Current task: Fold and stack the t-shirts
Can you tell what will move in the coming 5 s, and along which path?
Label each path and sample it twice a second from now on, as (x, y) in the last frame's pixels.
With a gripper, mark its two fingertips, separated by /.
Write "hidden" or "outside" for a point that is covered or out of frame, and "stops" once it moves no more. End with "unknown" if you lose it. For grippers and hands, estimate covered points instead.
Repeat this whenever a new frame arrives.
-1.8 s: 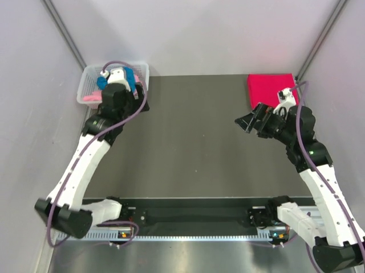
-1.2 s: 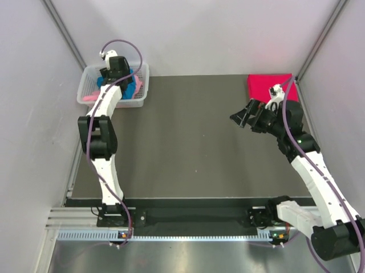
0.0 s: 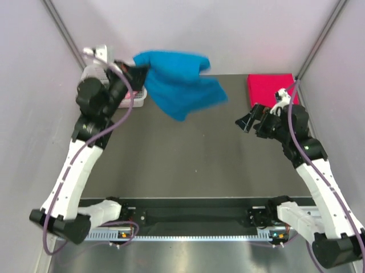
blue t-shirt: (179, 82) (183, 112) (186, 141) (188, 159) (191, 150) (198, 134) (202, 138) (199, 150) (200, 139) (204, 122) (203, 148)
robot's left gripper: (150, 65)/(150, 65) (148, 132)/(157, 130) (167, 147)/(181, 146) (174, 155)/(179, 155) (178, 152)/(178, 152) (172, 99)/(172, 99) (146, 158)/(152, 156) (153, 153)/(165, 151) (176, 110)/(176, 110) (150, 144)/(152, 143) (144, 144)/(153, 141)
robot's right gripper: (237, 121)/(254, 125) (234, 144)/(250, 149) (216, 155)/(227, 156) (219, 154)/(228, 155) (224, 150)/(224, 150) (258, 102)/(258, 102) (257, 154)/(257, 154) (251, 154)/(251, 154) (260, 126)/(260, 126) (274, 127)/(274, 127) (260, 156)/(260, 156)

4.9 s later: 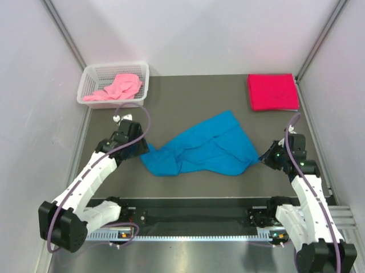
blue t-shirt: (204, 148) (202, 148) (203, 144) (205, 136) (205, 137) (204, 140) (204, 140) (203, 139) (200, 133) stops
robot's left gripper: (139, 152)/(148, 149) (165, 160)/(176, 159) (177, 104)/(177, 104) (151, 114)/(151, 114) (143, 157)/(149, 156) (164, 149)/(173, 150) (175, 143)/(180, 144) (174, 137)/(174, 137) (143, 104)/(143, 104) (145, 107)/(152, 107) (177, 119)/(183, 123)
robot's right gripper: (260, 159)/(260, 159) (257, 153)/(257, 153) (258, 123)/(258, 123) (284, 104)/(284, 104) (260, 167)/(260, 167) (260, 163)/(260, 163) (259, 159)/(259, 159) (260, 159)/(260, 159) (272, 155)/(272, 155) (273, 154)/(273, 154) (270, 154)/(270, 154)

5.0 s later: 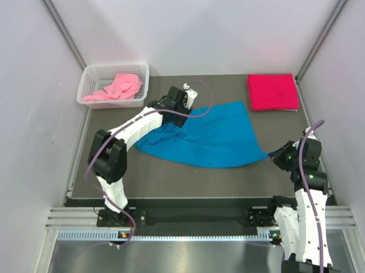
blue t-shirt: (200, 134) (200, 134) (200, 134) (201, 131) (196, 138) (195, 142) (193, 143) (193, 143) (197, 142) (204, 138) (204, 137)
robot's left gripper: (177, 119)/(183, 123) (181, 131)/(186, 136) (179, 131)/(179, 131) (155, 100)/(155, 100) (126, 146)/(126, 146) (143, 165)/(143, 164) (127, 160)/(131, 155) (129, 167)/(136, 162) (148, 155)/(148, 155) (157, 129)/(159, 128) (146, 139)/(152, 136)
robot's right gripper: (270, 154)/(270, 154) (270, 154)/(270, 154) (269, 154)/(269, 154) (269, 155)/(269, 155) (267, 157)/(267, 157) (268, 160)/(268, 160) (265, 162)/(265, 162) (263, 159)/(263, 159) stops

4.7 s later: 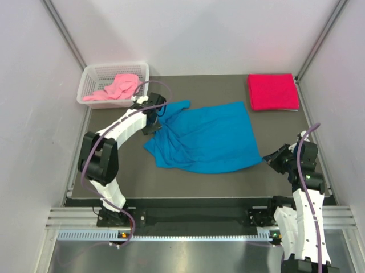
robot's left gripper: (148, 133)/(154, 131) (146, 140)/(149, 138) (148, 138)/(152, 135) (150, 139)/(152, 137) (150, 137)/(151, 137) (152, 137)/(154, 135) (152, 138)/(154, 137) (152, 140)/(152, 139) (146, 141)/(146, 141) (140, 150)/(142, 150) (137, 157)/(140, 156)

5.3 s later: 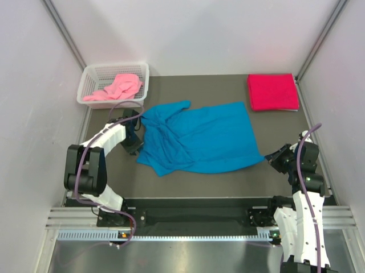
blue t-shirt: (198, 138) (198, 138) (198, 138) (198, 138) (198, 138) (198, 133) (201, 133) (210, 163) (212, 113) (210, 77) (203, 117)
robot's left gripper: (136, 154)/(139, 152) (138, 153)/(141, 151) (139, 151)/(141, 149) (140, 152)/(142, 150) (137, 147)/(137, 147) (127, 133)/(127, 133) (105, 96)/(105, 96) (94, 96)/(94, 96) (135, 39)/(135, 39) (118, 52)/(118, 52) (136, 151)/(136, 151)
robot's right gripper: (266, 157)/(266, 157) (267, 157)/(267, 157) (267, 157)/(267, 157) (267, 157)/(267, 157) (267, 157)/(267, 157) (271, 150)/(271, 150) (315, 124)/(315, 124) (315, 121)/(315, 121) (294, 43)/(294, 43) (309, 63)/(309, 63) (279, 152)/(279, 152)

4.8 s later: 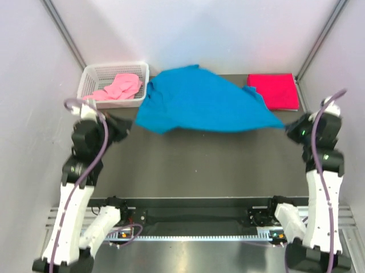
blue t-shirt: (203, 102) (203, 133) (204, 135) (205, 136) (205, 137) (203, 135) (204, 131) (205, 130) stops
robot's left gripper: (133, 120)/(133, 120) (139, 166)/(139, 166) (140, 167)/(140, 167) (139, 165)/(139, 165) (139, 164)/(139, 164) (144, 143)/(144, 143) (147, 128)/(147, 128) (148, 123)/(148, 123) (148, 121)/(148, 121) (147, 118)/(149, 117) (143, 125)/(146, 124)
robot's right gripper: (287, 126)/(287, 126) (277, 163)/(277, 163) (282, 171)/(282, 171) (282, 173)/(282, 173) (278, 171)/(278, 171) (276, 159)/(276, 159) (278, 153)/(278, 153) (279, 155)/(279, 155) (277, 152)/(277, 152) (276, 153)/(277, 154) (274, 149)/(279, 153)

